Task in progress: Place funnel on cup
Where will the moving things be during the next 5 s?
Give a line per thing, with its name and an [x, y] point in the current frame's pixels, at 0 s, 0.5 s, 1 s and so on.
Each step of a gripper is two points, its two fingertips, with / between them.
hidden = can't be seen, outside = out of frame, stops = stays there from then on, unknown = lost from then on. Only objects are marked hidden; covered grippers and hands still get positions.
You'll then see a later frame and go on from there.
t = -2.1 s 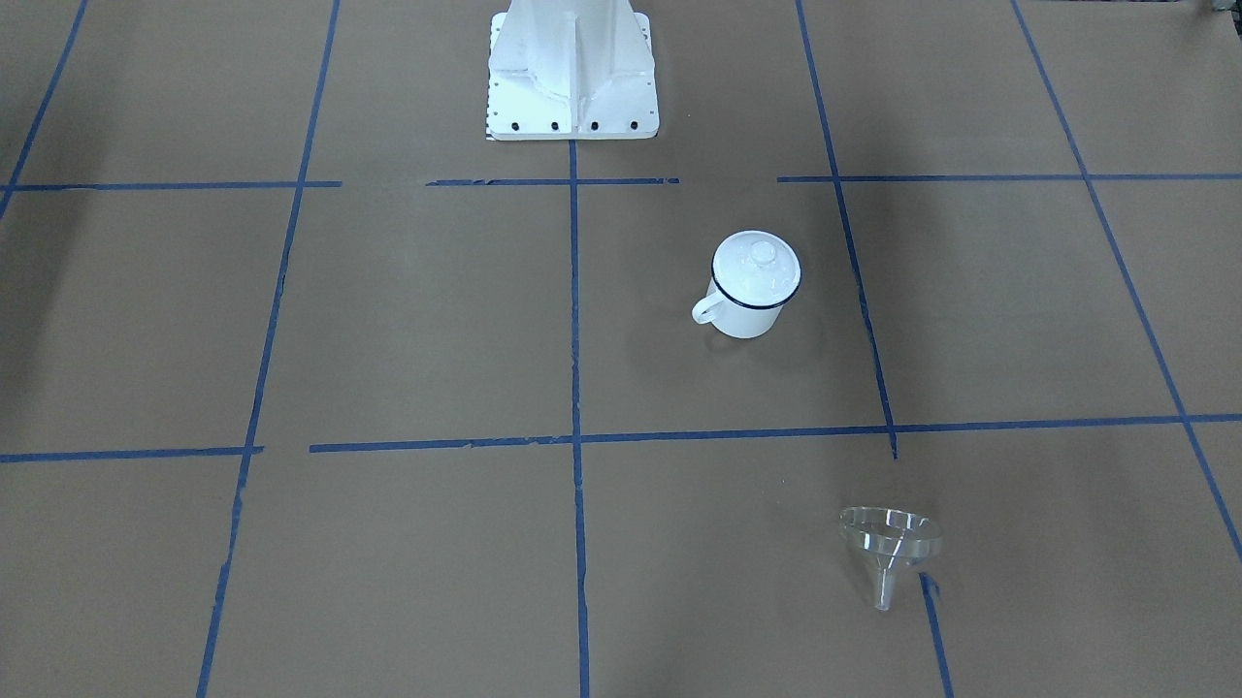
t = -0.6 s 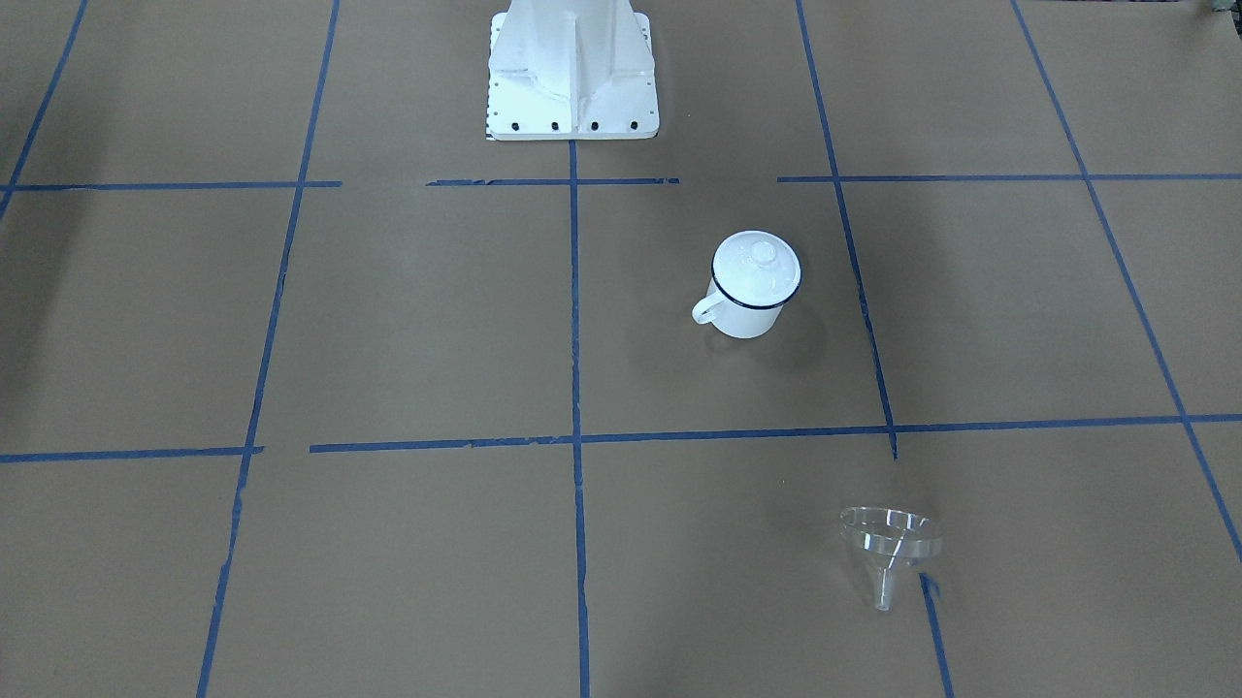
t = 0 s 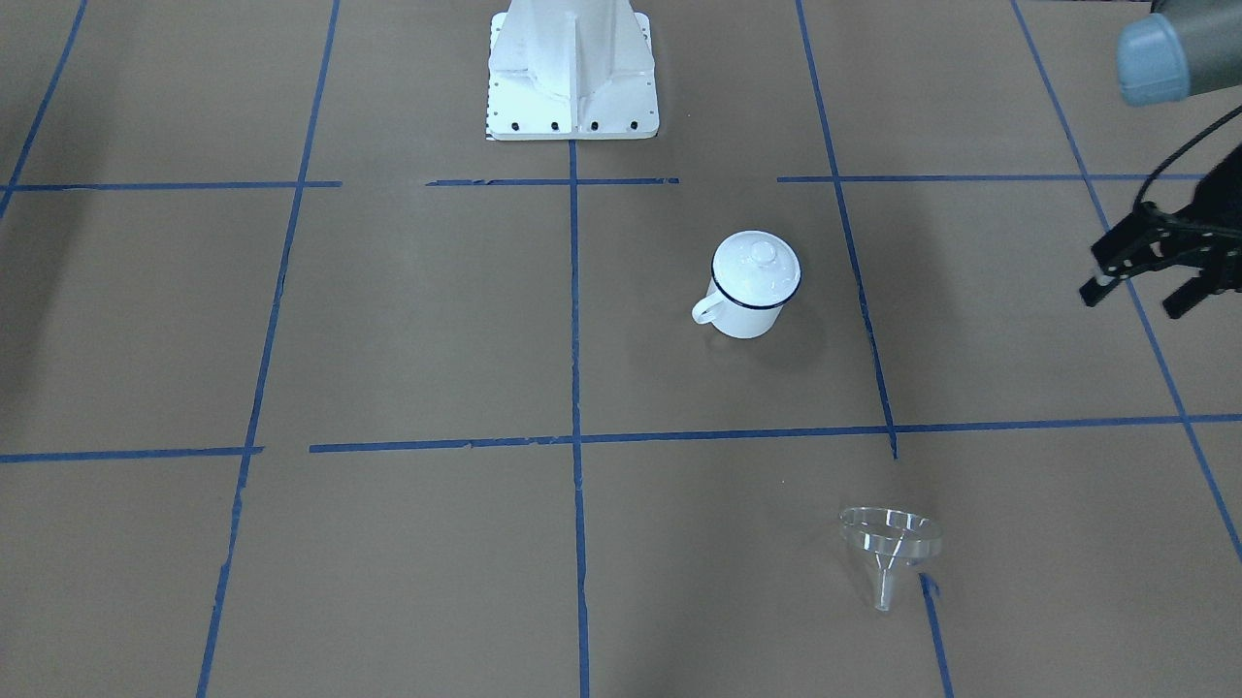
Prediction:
white round lid: [755, 266] [755, 266] [755, 266] [755, 266] [755, 266] [755, 266] [755, 266] [756, 262] [757, 255] [759, 249] [820, 178]
robot's left gripper: [1145, 315]/[1068, 304] [909, 291]/[840, 293] [796, 253]/[727, 265] [782, 249]/[715, 261] [789, 250]/[722, 262] [789, 251]/[723, 262] [796, 251]/[730, 264] [793, 250]/[729, 262] [769, 251]/[741, 256] [772, 238]/[747, 242] [835, 157]/[808, 158]

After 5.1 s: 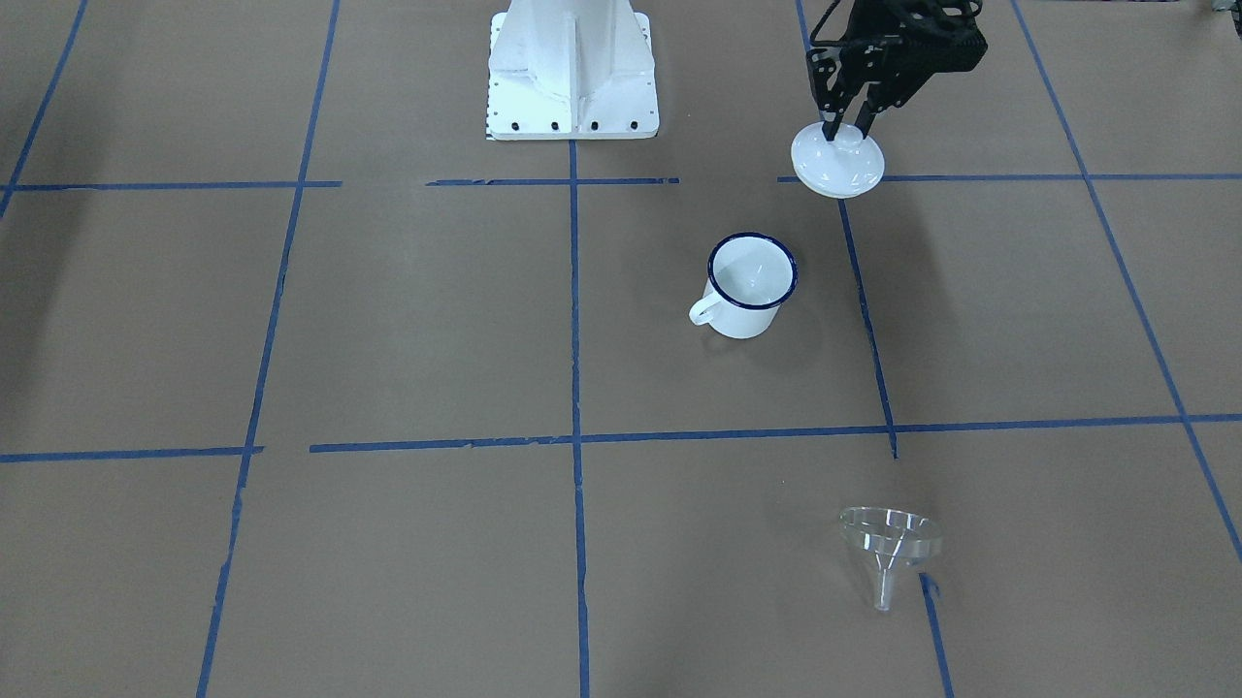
white round lid: [836, 159] [829, 186] [822, 214] [817, 235] stops
robot's left gripper: [854, 141]/[827, 142] [844, 167]/[820, 168] [827, 216]/[805, 217] [829, 221]/[808, 222] [832, 225]/[809, 226] [860, 222]/[801, 227] [900, 255]/[854, 276] [852, 365]/[840, 402] [874, 486]/[886, 527] [893, 522]/[910, 564] [894, 539]/[905, 565]

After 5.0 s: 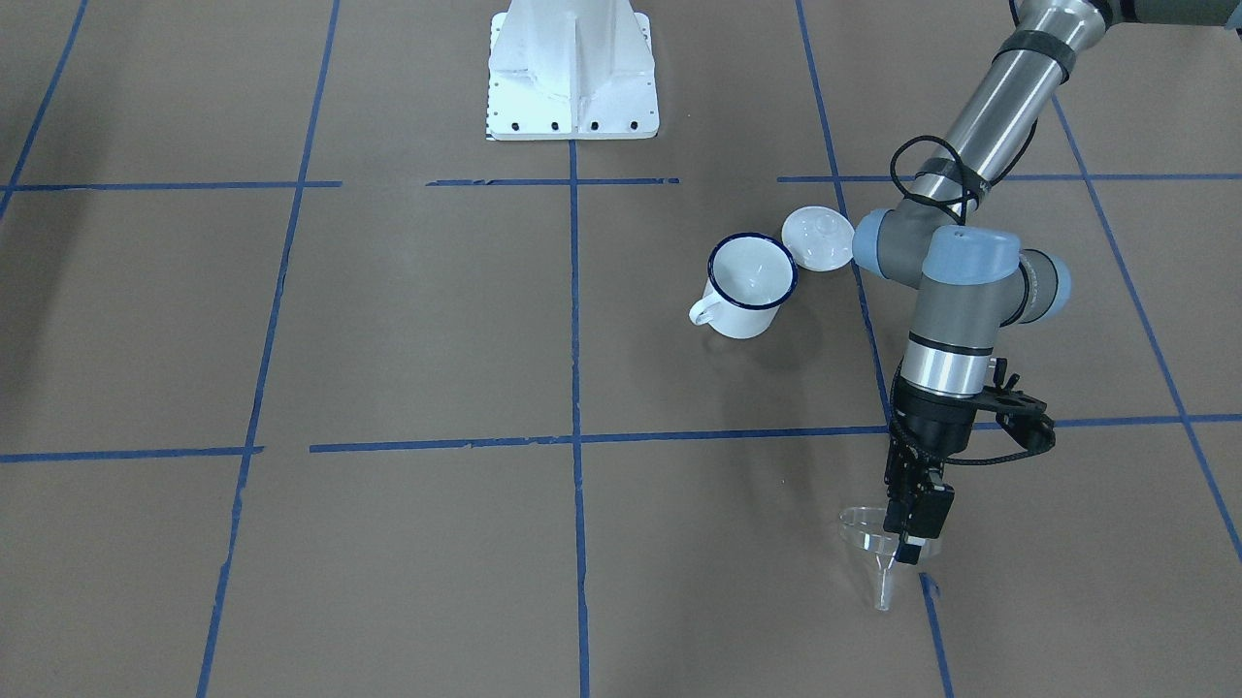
clear funnel: [889, 547] [875, 509] [861, 471] [851, 415] [854, 300] [844, 221] [804, 229] [766, 237] [761, 246] [756, 255] [751, 264]
robot's left gripper: [894, 537]/[905, 566] [908, 561]/[909, 563] [911, 552]/[912, 554] [857, 412]/[858, 413] [854, 272]/[854, 274] [807, 222]/[805, 224] [741, 220]/[738, 221] [728, 246]/[725, 247] [720, 268]/[718, 269] stops

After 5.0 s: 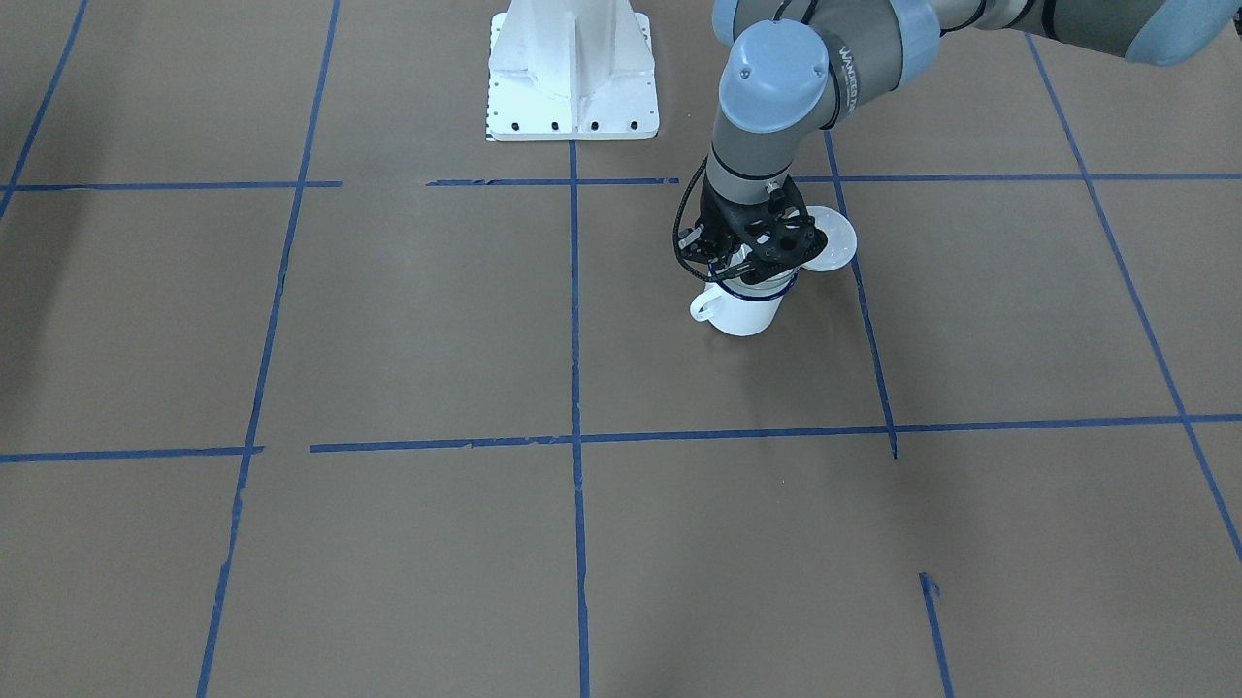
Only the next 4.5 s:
robot's left gripper: [718, 267]/[716, 268] [719, 271]/[716, 272] [729, 270]/[710, 279] [757, 258]/[694, 284] [869, 252]/[792, 259] [1139, 276]/[1052, 271] outside outside outside outside

